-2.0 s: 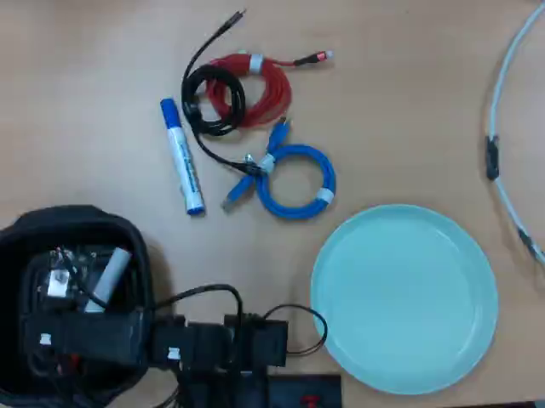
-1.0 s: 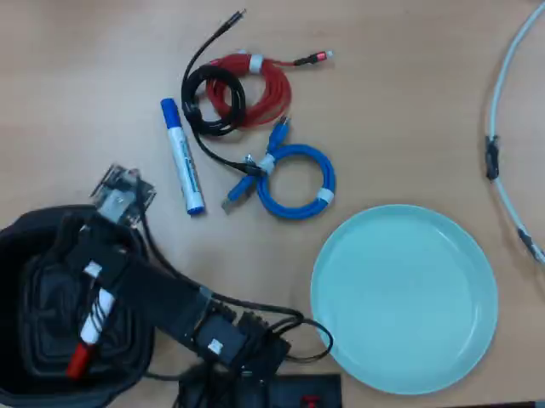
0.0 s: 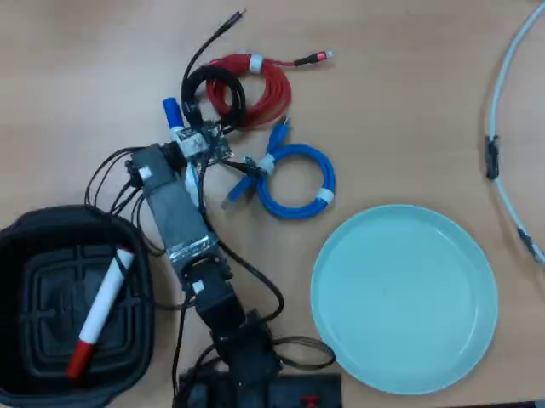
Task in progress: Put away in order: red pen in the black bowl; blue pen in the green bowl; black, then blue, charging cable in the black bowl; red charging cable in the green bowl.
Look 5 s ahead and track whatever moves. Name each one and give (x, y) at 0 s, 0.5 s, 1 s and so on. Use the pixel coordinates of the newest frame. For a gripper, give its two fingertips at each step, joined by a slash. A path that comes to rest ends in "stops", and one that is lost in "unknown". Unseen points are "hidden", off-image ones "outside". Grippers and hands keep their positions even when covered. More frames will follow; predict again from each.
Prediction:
blue-capped white pen: (185, 156) (182, 156) (184, 156) (184, 156) (177, 150) (213, 147) (250, 143) (291, 162) (339, 216) (387, 270) (403, 294)
black robot gripper: (177, 173)/(152, 159) (189, 165)/(165, 156) (194, 159)/(172, 156) (189, 155)/(177, 154) (183, 159)/(170, 153) (210, 162)/(199, 153) (237, 164)/(228, 153) (274, 181)/(265, 172) (324, 219)/(315, 218) (373, 258)/(365, 265) (384, 255)/(380, 258)

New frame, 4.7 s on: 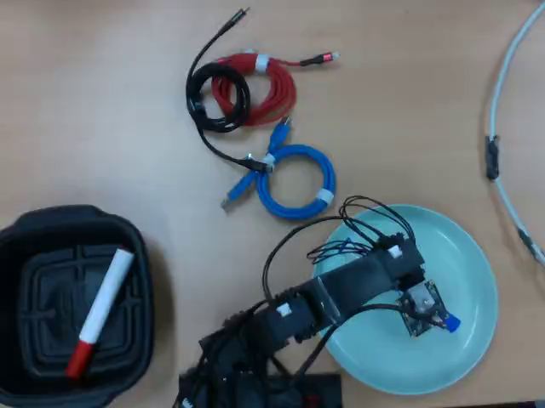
blue-capped white pen: (406, 292) (401, 295) (396, 298) (393, 299) (394, 296) (397, 293) (396, 293) (395, 295) (393, 297) (395, 295) (396, 293)
black coiled charging cable: (220, 98) (220, 98) (220, 98) (220, 98) (220, 98) (220, 98) (220, 98) (220, 98) (220, 98) (220, 98) (214, 110)
black robot gripper: (393, 273)/(385, 284) (377, 242)/(377, 240) (361, 212)/(370, 196) (318, 179)/(327, 154) (241, 149)/(238, 122) (201, 142)/(189, 115) (209, 133)/(196, 107) (214, 119)/(199, 94) (215, 119)/(198, 99) (215, 119)/(198, 103) (212, 120)/(202, 112)

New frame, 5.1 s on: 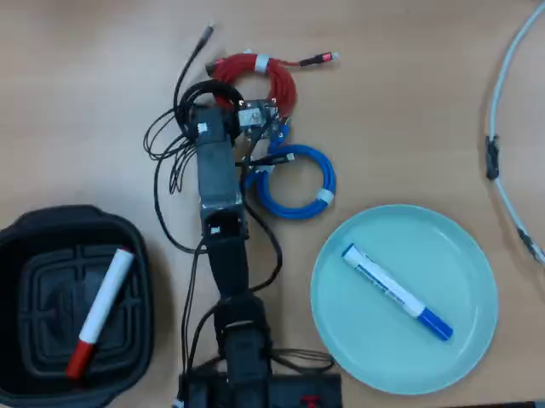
black coiled charging cable: (213, 113) (205, 124) (182, 142) (133, 188) (92, 249) (88, 281) (88, 301) (85, 309) (82, 316) stops
black robot gripper: (212, 121)/(204, 114) (201, 127)/(192, 120) (175, 147)/(165, 140) (125, 202)/(115, 196) (89, 269)/(79, 264) (90, 301)/(80, 298) (95, 310)/(75, 305) (104, 291)/(83, 280) (115, 266)/(93, 249) (192, 194)/(183, 171) (255, 180)/(255, 156)

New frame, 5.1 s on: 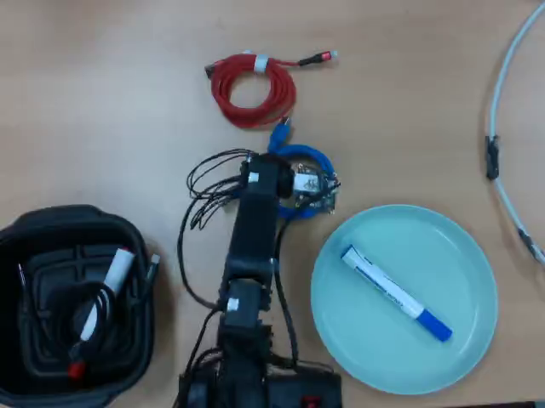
blue coiled charging cable: (287, 176) (287, 176) (283, 176) (277, 177) (251, 172) (180, 188) (110, 221) (55, 253) (41, 270) stops
black robot gripper: (267, 180)/(268, 156) (272, 189)/(273, 163) (273, 192)/(273, 171) (271, 193)/(270, 179) (247, 201)/(245, 189) (189, 226)/(183, 215) (133, 255)/(123, 247) (87, 281)/(77, 275) (77, 293)/(67, 287) (82, 298)/(62, 285) (92, 279)/(68, 262)

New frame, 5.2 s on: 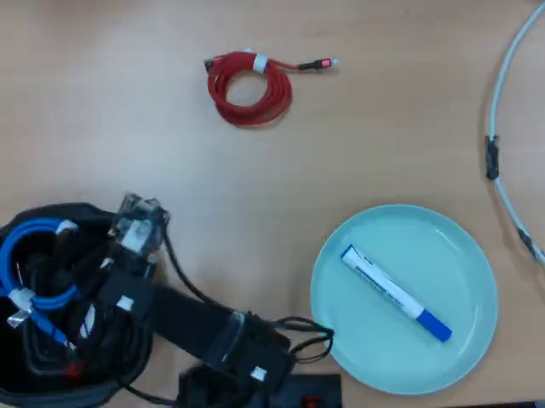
red coiled charging cable: (254, 87) (254, 87) (254, 87) (254, 87) (254, 87) (250, 88) (238, 93) (241, 109) (266, 140) (323, 196) (379, 251)
black robot gripper: (96, 269)/(72, 250) (178, 153)/(168, 129) (227, 116)/(221, 93) (238, 114)/(230, 93) (235, 112)/(221, 96) (231, 109)/(216, 100) (225, 111)/(214, 105) (224, 115)/(213, 110) (249, 142)/(242, 135) (314, 200)/(314, 191) (378, 258)/(386, 247)

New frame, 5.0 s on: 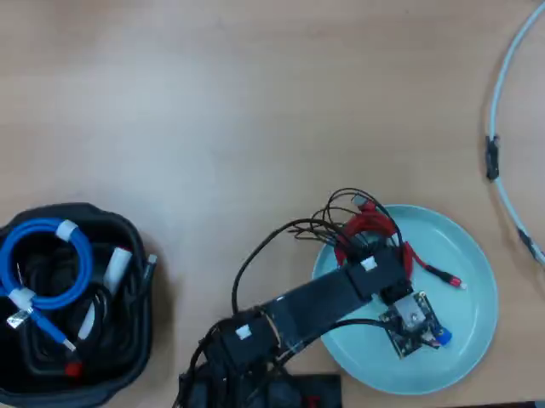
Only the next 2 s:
black robot gripper: (378, 258)/(386, 247) (359, 240)/(367, 225) (339, 222)/(348, 202) (269, 189)/(271, 167) (242, 216)/(240, 199)

